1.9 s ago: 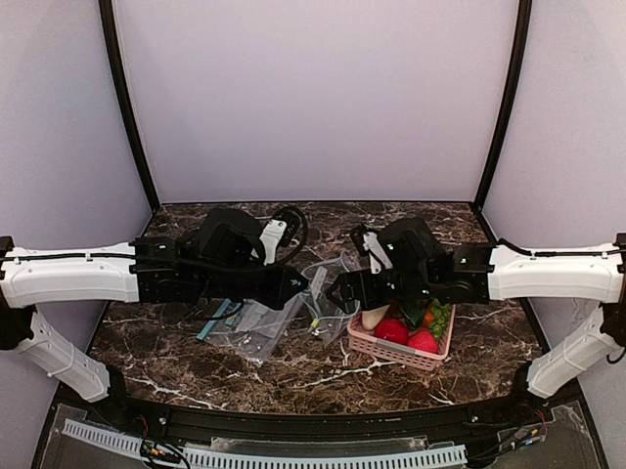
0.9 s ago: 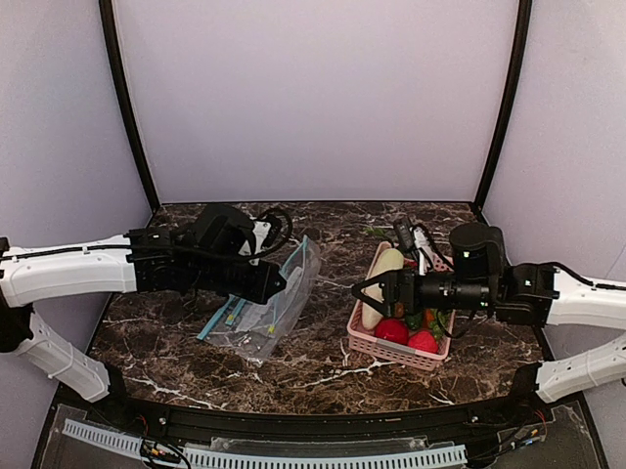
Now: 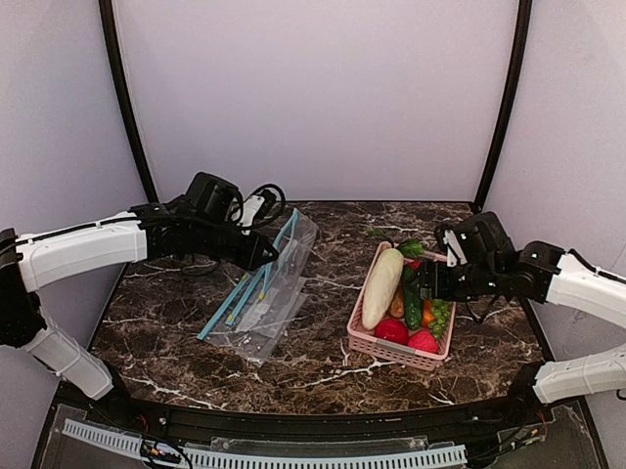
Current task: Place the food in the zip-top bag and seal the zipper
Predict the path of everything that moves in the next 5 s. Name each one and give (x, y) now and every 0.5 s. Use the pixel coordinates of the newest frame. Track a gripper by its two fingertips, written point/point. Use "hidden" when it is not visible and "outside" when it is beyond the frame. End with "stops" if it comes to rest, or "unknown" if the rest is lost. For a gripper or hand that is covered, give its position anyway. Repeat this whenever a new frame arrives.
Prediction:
clear zip-top bag with blue zipper: (286, 257) (288, 270) (287, 268) (287, 267) (289, 268) (292, 272) (296, 275) (299, 278) (310, 293) (319, 320) (323, 328)
dark red apple: (391, 333) (391, 333) (391, 333) (391, 333) (392, 330) (394, 324) (395, 317) (397, 311) (393, 301) (361, 290) (336, 288)
left gripper: (279, 254)/(278, 257) (280, 267)/(279, 270) (278, 265)/(277, 268) (278, 265)/(277, 268) (280, 267)/(279, 270) (283, 270)/(282, 273) (286, 274)/(285, 277) (290, 277)/(289, 280) (301, 293)/(300, 296) (314, 312)/(311, 317) (323, 318)/(319, 324)
right gripper: (409, 277)/(417, 285) (420, 271)/(425, 280) (395, 276)/(410, 283) (385, 313)/(401, 323) (383, 322)/(398, 333) (386, 315)/(397, 325) (389, 308)/(396, 317) (392, 300)/(396, 309) (389, 290)/(390, 298) (360, 282)/(360, 289) (337, 281)/(335, 287)

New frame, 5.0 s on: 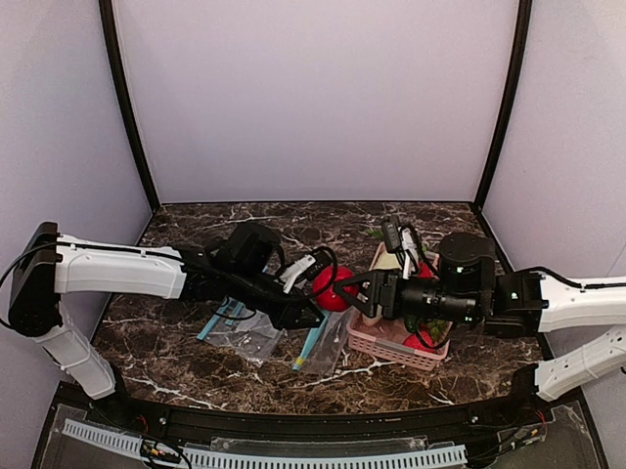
clear zip-top bag with blue zipper: (324, 328) (322, 329) (307, 326) (306, 325) (305, 323) (308, 324) (312, 325) stops
dark red apple: (335, 288) (336, 293) (344, 306) (351, 308) (358, 308) (376, 318) (391, 329) (389, 332) hidden hidden hidden
left gripper: (324, 319)/(320, 324) (327, 320)/(323, 326) (327, 320)/(325, 323) (327, 319)/(325, 323) (327, 318)/(325, 322) (325, 325)/(323, 329) (322, 330)/(320, 334) (316, 326)/(314, 330) (316, 328)/(314, 332) (316, 329)/(314, 333) (309, 327)/(307, 332)
right gripper: (335, 281)/(334, 287) (333, 288)/(331, 295) (338, 300)/(338, 308) (343, 302)/(343, 310) (350, 302)/(350, 311) (368, 310)/(370, 321) (379, 316)/(385, 328) (357, 313)/(369, 323) (315, 319)/(329, 333) (313, 313)/(324, 332) (320, 318)/(326, 333)

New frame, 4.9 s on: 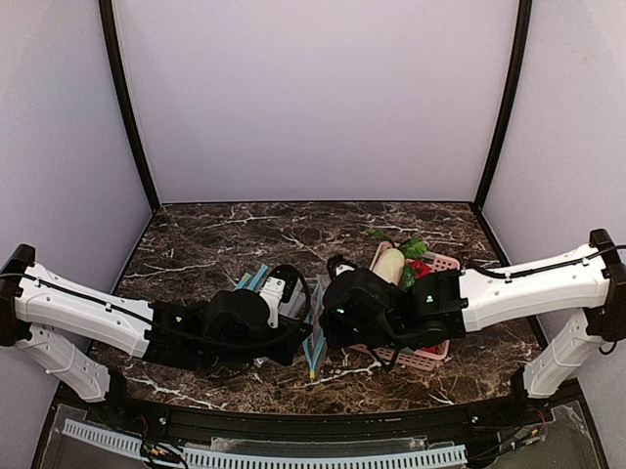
clear zip-top bag with blue zipper: (315, 324) (305, 320) (305, 322) (310, 325) (313, 326) (313, 328) (316, 336) (317, 343) (318, 346) (326, 350) (331, 355)
left gripper: (313, 327)/(311, 331) (277, 323)/(275, 339) (287, 325)/(285, 333) (307, 329)/(301, 334) (317, 317)/(302, 312) (314, 316)/(304, 311) (313, 315)/(307, 309) (310, 316)/(306, 312) (308, 321)/(305, 319) stops
right gripper: (319, 319)/(326, 333) (328, 317)/(331, 330) (325, 320)/(328, 331) (319, 329)/(322, 334) (316, 335)/(319, 339) (317, 336)/(320, 340) (315, 340)/(318, 344) (314, 346)/(317, 350) (311, 352)/(314, 356) (314, 353)/(317, 357) (318, 352)/(321, 355)

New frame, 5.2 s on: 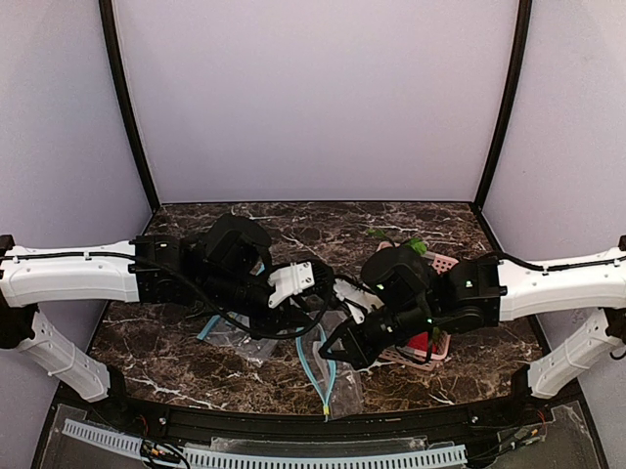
clear zip-top bag with blue zipper: (332, 357) (317, 352) (298, 340) (294, 330) (300, 325) (303, 321) stops
left gripper: (311, 320)/(308, 322) (305, 319)/(302, 322) (289, 308)/(287, 312) (283, 297)/(281, 301) (285, 293)/(283, 296) stops
right gripper: (319, 351)/(322, 355) (322, 342)/(330, 346) (346, 322)/(364, 334) (366, 315)/(389, 331) (373, 320)/(393, 335) (376, 323)/(393, 338) (373, 323)/(386, 338) (367, 323)/(380, 338) (367, 326)/(381, 340) (372, 331)/(387, 343) (376, 323)/(388, 335)

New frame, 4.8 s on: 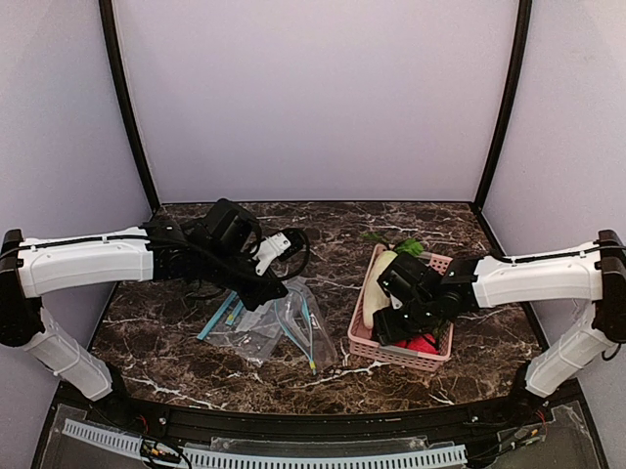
clear zip-top bag with blue zipper: (303, 321) (309, 326) (314, 330) (315, 332) (317, 331) (316, 325) (315, 318) (315, 315) (312, 311) (307, 305) (307, 305)
dark red apple: (393, 333) (395, 314) (369, 306) (324, 315) (306, 315) (307, 317) (316, 320) (321, 321) (319, 317) (313, 310) (314, 311)
left gripper: (288, 290)/(286, 293) (292, 294)/(290, 297) (295, 298)/(293, 301) (296, 299)/(294, 302) (296, 299)/(294, 302) (299, 303)/(297, 306) (303, 308)/(301, 311) (306, 312)/(304, 315) (303, 306)/(301, 309) (294, 294)/(292, 297) (294, 293)/(292, 296)
right gripper: (374, 331)/(388, 344) (382, 305)/(387, 315) (361, 296)/(359, 303) (317, 308)/(314, 316) (297, 308)/(294, 316) (298, 310)/(296, 320) (307, 312)/(307, 324) (312, 313)/(313, 327) (310, 309)/(311, 322) (307, 301)/(306, 313) (307, 301)/(308, 316)

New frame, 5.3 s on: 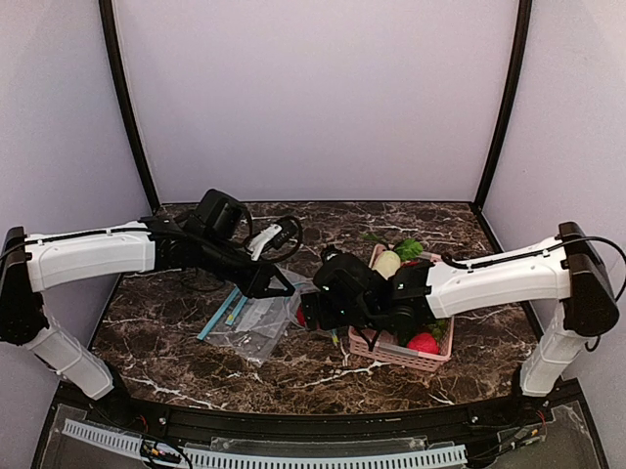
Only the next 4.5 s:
clear zip-top bag with blue zipper: (307, 305) (304, 301) (300, 298) (299, 306) (298, 314) stops
dark red apple: (314, 313) hidden hidden hidden (312, 327) stops
bright red textured fruit: (423, 346) (423, 346) (423, 346) (423, 346) (423, 346) (423, 346) (423, 346) (424, 346) (418, 344) (399, 338)
left gripper: (294, 290)/(292, 294) (289, 283)/(287, 287) (284, 277)/(282, 281) (283, 283)/(281, 287) stops
right gripper: (304, 301)/(307, 320) (300, 302)/(305, 322) (297, 302)/(303, 323) (289, 296)/(300, 318) (302, 295)/(320, 316) (381, 309)/(398, 326) (398, 325)/(413, 339) (407, 336)/(421, 348) (394, 335)/(409, 347) (375, 328)/(390, 341)

